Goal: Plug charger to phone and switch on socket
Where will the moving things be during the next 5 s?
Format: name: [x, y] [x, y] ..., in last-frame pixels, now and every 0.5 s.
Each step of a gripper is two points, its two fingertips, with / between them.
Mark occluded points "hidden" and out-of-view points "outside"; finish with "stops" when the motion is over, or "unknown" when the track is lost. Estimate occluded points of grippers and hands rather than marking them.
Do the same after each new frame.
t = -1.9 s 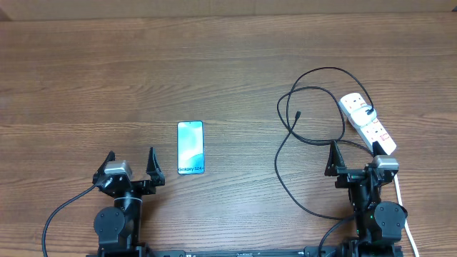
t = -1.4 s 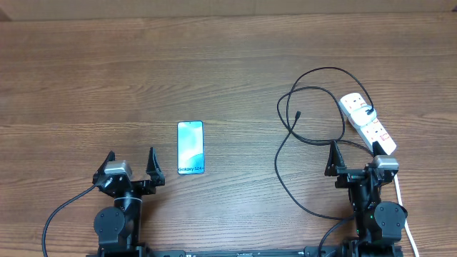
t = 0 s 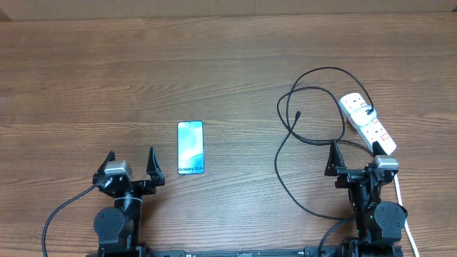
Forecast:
blue-screen smartphone: [191, 147] [191, 147] [191, 147] [191, 147] [191, 147] [191, 147] [191, 147] [190, 147] [189, 148] [189, 148] [196, 156]
robot's left gripper: [114, 153]/[151, 149] [114, 153]/[151, 149] [123, 150]/[160, 150] [121, 132]/[159, 128] [149, 124]/[188, 124] [163, 141]/[197, 138] [173, 145]/[205, 144] [174, 148]/[205, 144] [173, 153]/[203, 149] [178, 152]/[200, 149] [186, 158]/[207, 153]

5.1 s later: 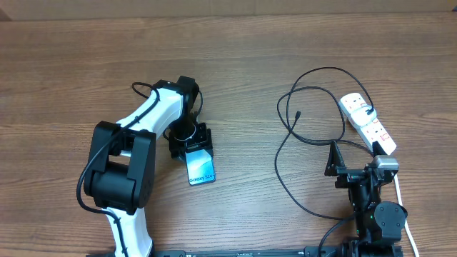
blue-screen smartphone: [199, 158] [200, 152] [194, 125] stops
robot's left gripper: [188, 160]/[209, 155] [189, 155]/[210, 150] [177, 127]/[205, 124] [175, 127]/[206, 126] [177, 128]/[207, 128] [179, 131]/[210, 129] [179, 132]/[210, 129] [179, 132]/[210, 129] [178, 132]/[209, 129] [177, 127]/[208, 125] [178, 127]/[206, 125]

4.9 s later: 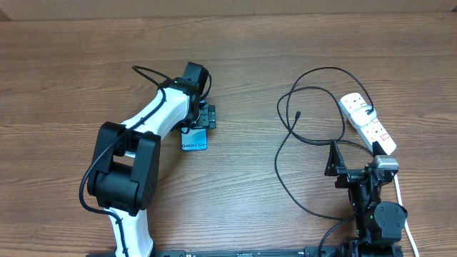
blue-screen smartphone: [194, 125] [194, 126] [197, 133] [207, 143] [204, 139] [198, 130] stops
robot's left gripper: [178, 127]/[206, 125] [181, 127]/[204, 126] [187, 137]/[209, 133] [201, 148]/[223, 142] [197, 145]/[219, 139] [180, 130]/[207, 125] [178, 132]/[209, 127] [178, 132]/[209, 131] [178, 136]/[209, 131] [179, 131]/[210, 133] [179, 131]/[210, 131]

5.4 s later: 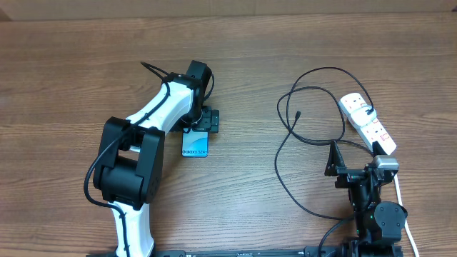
robot's left gripper: [179, 132]/[210, 132] [178, 137]/[209, 137] [179, 135]/[210, 135] [180, 119]/[214, 119] [180, 125]/[215, 124] [177, 131]/[210, 130] [180, 131]/[213, 131] [181, 136]/[212, 136] [178, 134]/[209, 134] [183, 133]/[205, 133] [187, 139]/[209, 138]

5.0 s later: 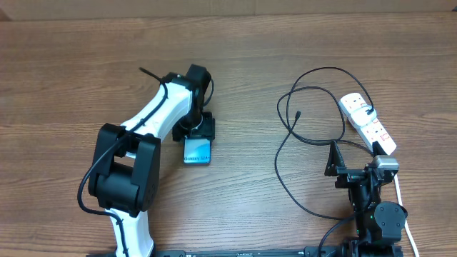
blue-screen smartphone: [198, 138] [223, 130] [248, 123] [254, 113] [255, 106] [254, 105] [253, 104] [251, 104] [251, 106] [251, 108] [250, 111]
robot's left gripper: [187, 139]/[209, 138] [216, 140]/[236, 131] [245, 130]/[256, 112] [248, 123]/[258, 103] [251, 114]/[260, 93] [249, 113]/[257, 91] [248, 113]/[257, 91] [248, 113]/[257, 91] [246, 114]/[256, 94] [249, 119]/[261, 101] [247, 118]/[260, 100]
robot's right gripper: [336, 142]/[374, 143] [336, 142]/[374, 143] [336, 142]/[374, 143] [324, 145]/[353, 143] [305, 161]/[315, 158] [319, 150]/[342, 156] [264, 129]/[295, 126] [239, 109]/[269, 109] [238, 109]/[258, 109] [244, 116]/[257, 116] [250, 118]/[254, 118]

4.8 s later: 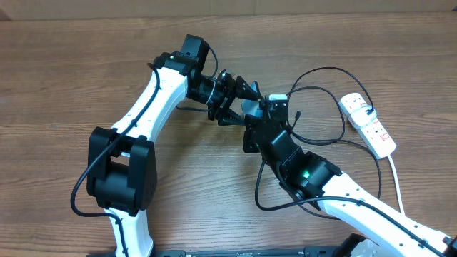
blue-screen smartphone: [251, 109] [247, 114] [244, 115] [246, 115] [239, 113] [227, 111] [217, 118] [207, 124] [200, 128] [189, 136] [193, 140]
robot's left gripper: [248, 119]/[261, 101] [245, 121]/[262, 97] [207, 110]/[222, 82] [116, 123]/[126, 102] [111, 151]/[128, 128] [174, 157]/[170, 129] [207, 135]/[204, 108] [205, 126]/[203, 115] [201, 119]/[201, 119] [184, 133]/[184, 132] [190, 140]/[190, 139]
robot's right gripper: [249, 118]/[255, 118] [248, 118]/[251, 118] [257, 109]/[257, 109] [264, 110]/[264, 110] [241, 116]/[242, 116] [231, 118]/[231, 118] [219, 120]/[219, 120] [212, 128]/[212, 128] [209, 120]/[212, 139] [243, 116]/[266, 136] [292, 108]/[313, 123]

